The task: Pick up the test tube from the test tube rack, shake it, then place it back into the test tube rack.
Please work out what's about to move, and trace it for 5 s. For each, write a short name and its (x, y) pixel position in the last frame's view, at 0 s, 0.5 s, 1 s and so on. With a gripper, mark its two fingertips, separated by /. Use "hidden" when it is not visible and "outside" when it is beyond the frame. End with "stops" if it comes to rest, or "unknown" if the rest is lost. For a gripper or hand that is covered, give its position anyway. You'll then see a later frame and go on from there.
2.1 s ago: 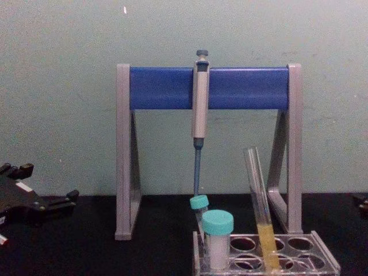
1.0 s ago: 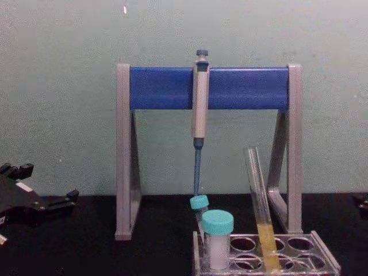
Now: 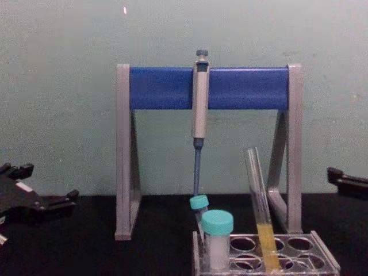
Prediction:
glass test tube with yellow liquid: (262, 214) (262, 214) (262, 214) (262, 214) (262, 214) (262, 214) (262, 214) (262, 214) (263, 213) (265, 212) (269, 197)
robot's right gripper: (331, 172)/outside (286, 167)/(323, 143) (248, 178)/(282, 154) (235, 189)/(268, 166) (236, 189)/(270, 168) (238, 190)/(272, 170) (238, 190)/(271, 170) (245, 185)/(263, 174) (252, 182)/(260, 177) (252, 182)/(260, 177) (256, 163)/(264, 158)

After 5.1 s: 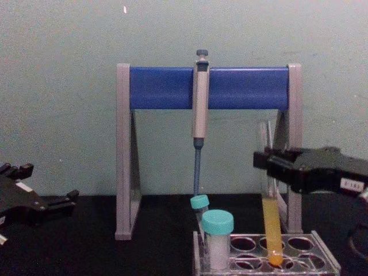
glass test tube with yellow liquid: (270, 193) (281, 145) (287, 130) (281, 134) (293, 140) (292, 131) (274, 130) (302, 142) (293, 132) (294, 134) (302, 140)
robot's right gripper: (258, 157)/(266, 152) (277, 107)/(286, 104) (286, 96)/(295, 94) (272, 91)/(279, 89) (290, 108)/(297, 103) (289, 94)/(298, 91) (266, 90)/(274, 88) (295, 107)/(302, 103) (288, 95)/(297, 91) (261, 93)/(268, 91) (285, 116)/(293, 111)

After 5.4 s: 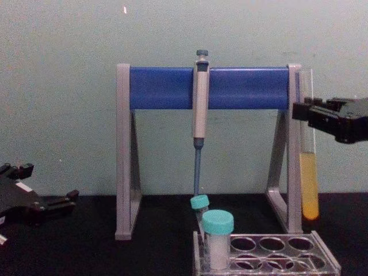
glass test tube with yellow liquid: (308, 144) (290, 142) (278, 143) (284, 158) (281, 172) (278, 179) (274, 187) (271, 194) (270, 201) (268, 208) (267, 211)
robot's right gripper: (296, 107)/(305, 103) (275, 92)/(283, 89) (274, 102)/(281, 99) (277, 117)/(283, 114) (273, 132)/(280, 129) (269, 135)/(276, 132) (265, 146)/(272, 142) (262, 157)/(269, 153) (260, 165)/(266, 161) (258, 174)/(265, 170) (257, 179)/(264, 174)

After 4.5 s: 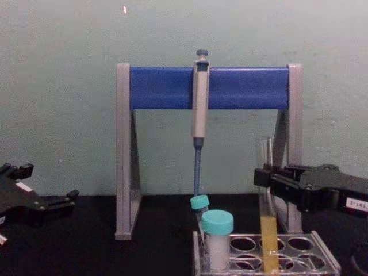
glass test tube with yellow liquid: (268, 208) (267, 211) (267, 213) (268, 214) (267, 214) (265, 214) (262, 214) stops
robot's right gripper: (258, 174)/(265, 170) (257, 179)/(264, 174) (257, 183)/(263, 178) (258, 184)/(264, 179) (255, 185)/(265, 178) (247, 190)/(270, 173) (246, 188)/(275, 168) (296, 120)/(340, 102) (329, 174)/outside (328, 190)/outside (328, 189)/outside

